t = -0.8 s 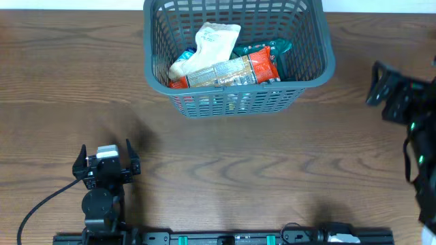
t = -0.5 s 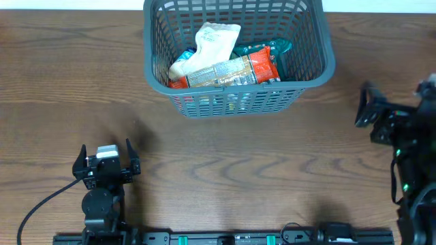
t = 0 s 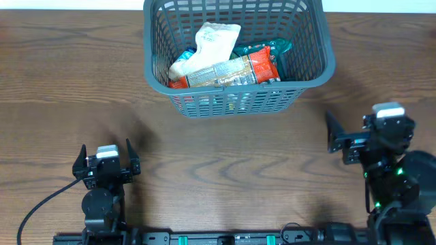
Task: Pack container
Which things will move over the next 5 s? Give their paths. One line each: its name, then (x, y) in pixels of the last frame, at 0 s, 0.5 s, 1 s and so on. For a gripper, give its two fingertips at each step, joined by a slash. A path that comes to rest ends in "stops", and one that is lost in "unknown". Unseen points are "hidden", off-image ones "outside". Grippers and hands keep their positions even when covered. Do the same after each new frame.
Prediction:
right gripper: (326, 111)/(388, 105) (311, 126)/(368, 117) (302, 136)/(354, 126) (299, 139)/(349, 128) (299, 140)/(349, 128) (297, 142)/(346, 131) (296, 143)/(345, 131) (299, 142)/(348, 133) (303, 140)/(352, 135) (308, 138)/(357, 137) (309, 137)/(359, 137)

